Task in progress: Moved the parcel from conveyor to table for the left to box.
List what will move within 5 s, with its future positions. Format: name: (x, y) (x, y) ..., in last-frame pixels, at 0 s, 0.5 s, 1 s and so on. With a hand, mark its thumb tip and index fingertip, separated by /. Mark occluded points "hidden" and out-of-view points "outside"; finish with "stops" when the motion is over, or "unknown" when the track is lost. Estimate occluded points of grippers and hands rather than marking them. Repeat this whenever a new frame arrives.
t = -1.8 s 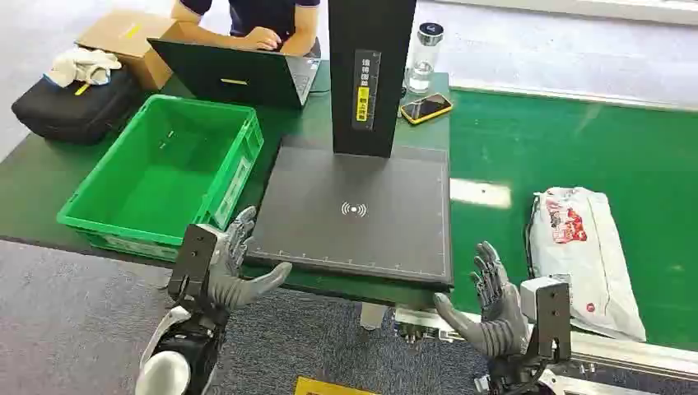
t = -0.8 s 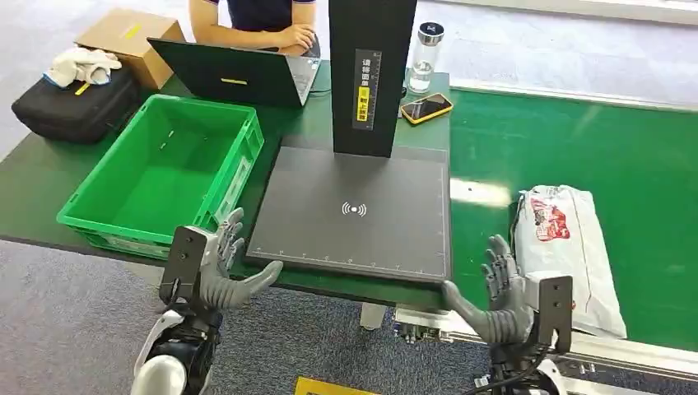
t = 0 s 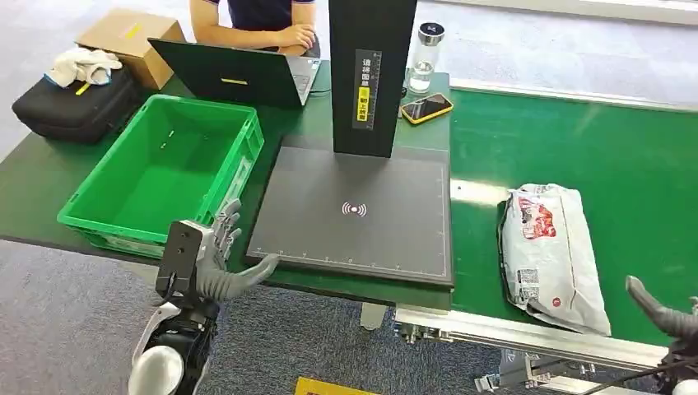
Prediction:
white plastic parcel with red print: (551, 258) (542, 256) (534, 255) (527, 254) (517, 253) (509, 252) (501, 251) (492, 249) (486, 247) (487, 248) (491, 252)
right robot hand: (629, 279)/(696, 262) (673, 319)/(696, 300) (577, 327)/(623, 311) (564, 324)/(600, 297) (567, 315)/(606, 289) (567, 306)/(615, 295) (560, 298)/(613, 296) (527, 292)/(570, 278) (502, 290)/(538, 267) (490, 294)/(524, 269) (484, 299)/(515, 276)

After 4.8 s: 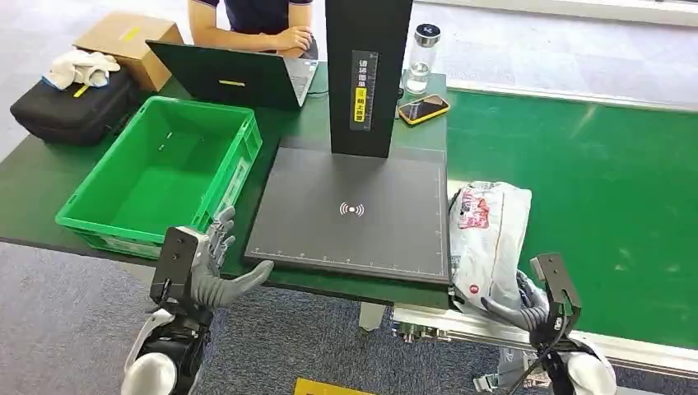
white plastic parcel with red print: (490, 250) (494, 255) (498, 259) (502, 264) (503, 265) (503, 266) (500, 265) (498, 264) (495, 262) (491, 260) (489, 258)
right robot hand: (483, 300)/(517, 274) (486, 299)/(511, 278) (490, 297)/(506, 283) (493, 296)/(501, 287) (505, 288)/(506, 281) (509, 287)/(514, 279) (500, 297)/(525, 283) (493, 305)/(534, 287) (495, 308)/(535, 288) (497, 310)/(535, 289) (514, 302)/(558, 285)

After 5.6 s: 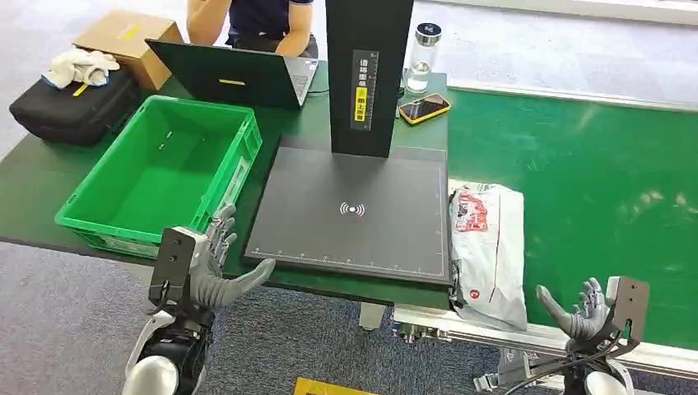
white plastic parcel with red print: (487, 255) (487, 255) (486, 254) (485, 253) (484, 253) (482, 252) (481, 252) (486, 255) (492, 261) (497, 264) (530, 243)
right robot hand: (539, 288)/(592, 279) (522, 290)/(569, 279) (506, 294)/(549, 279) (492, 298)/(531, 280) (489, 295)/(525, 279) (476, 298)/(513, 279) (470, 299)/(507, 280) (479, 299)/(506, 281) (493, 301)/(507, 282) (506, 306)/(518, 283) (542, 286)/(557, 272)

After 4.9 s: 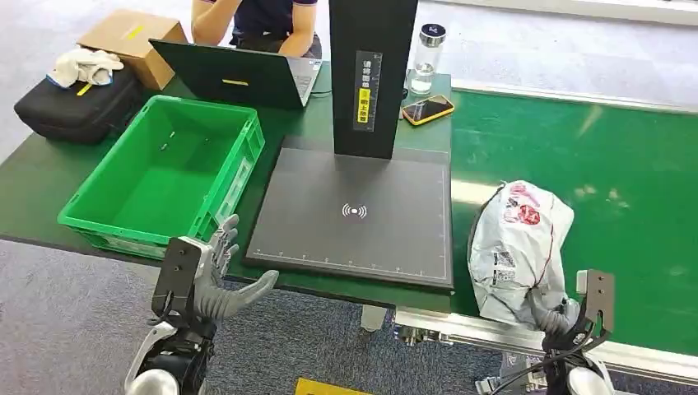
white plastic parcel with red print: (518, 253) (580, 203) (611, 119) (532, 99) (387, 156) (351, 197) (354, 209) (360, 216) (357, 220) stops
left robot hand: (276, 273)/(237, 216) (279, 265)/(239, 207) (286, 259)/(250, 200) (293, 259)/(259, 199) (298, 256)/(263, 197) (300, 256)/(265, 198) (298, 257)/(264, 201) (297, 259)/(263, 203) stops
right robot hand: (532, 292)/(545, 278) (582, 258)/(602, 248) (612, 200)/(637, 192) (551, 179)/(577, 171) (432, 197)/(455, 184) (395, 218)/(417, 202) (393, 225)/(415, 209) (396, 229)/(417, 214) (390, 236)/(410, 208) (404, 218)/(430, 179) (434, 180)/(470, 136)

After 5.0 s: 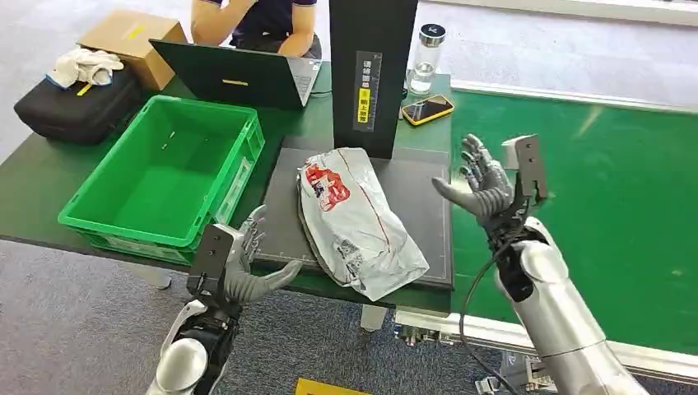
left robot hand: (301, 262)/(265, 206) (303, 265)/(269, 206) (297, 263)/(263, 205) (309, 266)/(276, 206) (339, 274)/(311, 210) (367, 285)/(346, 216) (376, 288)/(359, 221) (351, 277)/(328, 203) (314, 262)/(282, 177) (351, 288)/(323, 205) (360, 294)/(337, 214)
right robot hand: (434, 180)/(470, 136) (519, 190)/(589, 134) (492, 270)/(555, 210) (504, 271)/(571, 224) (515, 272)/(579, 239) (518, 269)/(579, 241) (519, 267)/(581, 241) (526, 269)/(589, 244) (531, 270)/(596, 245) (525, 262)/(588, 236) (520, 260)/(582, 232)

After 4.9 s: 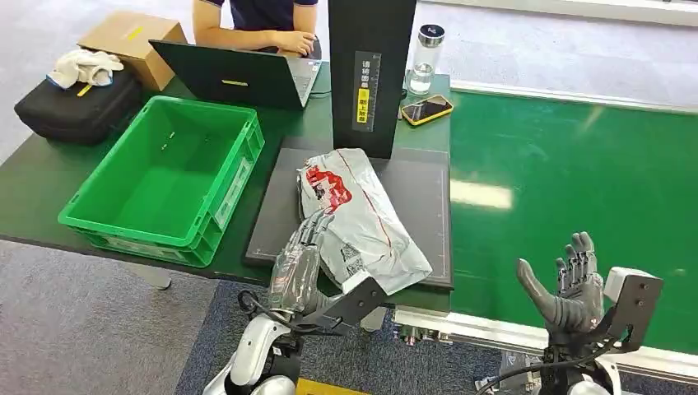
white plastic parcel with red print: (359, 225) (359, 225) (359, 225) (359, 225) (359, 225) (357, 224) (361, 226) (353, 227) (353, 228) (337, 207) (291, 157)
left robot hand: (357, 295)/(333, 214) (373, 291)/(357, 213) (389, 287)/(381, 212) (390, 287)/(383, 212) (385, 289)/(372, 226) (382, 289)/(369, 232) (380, 278)/(368, 256) (378, 277)/(366, 262) (380, 273)/(367, 258) (362, 250)/(345, 235) (313, 208)/(287, 194)
right robot hand: (520, 260)/(582, 232) (517, 260)/(579, 232) (514, 260)/(575, 232) (503, 256)/(563, 229) (502, 256)/(560, 229) (503, 259)/(561, 231) (503, 261)/(561, 234) (504, 261)/(561, 234) (505, 262)/(563, 234) (509, 265)/(569, 237) (518, 269)/(581, 241)

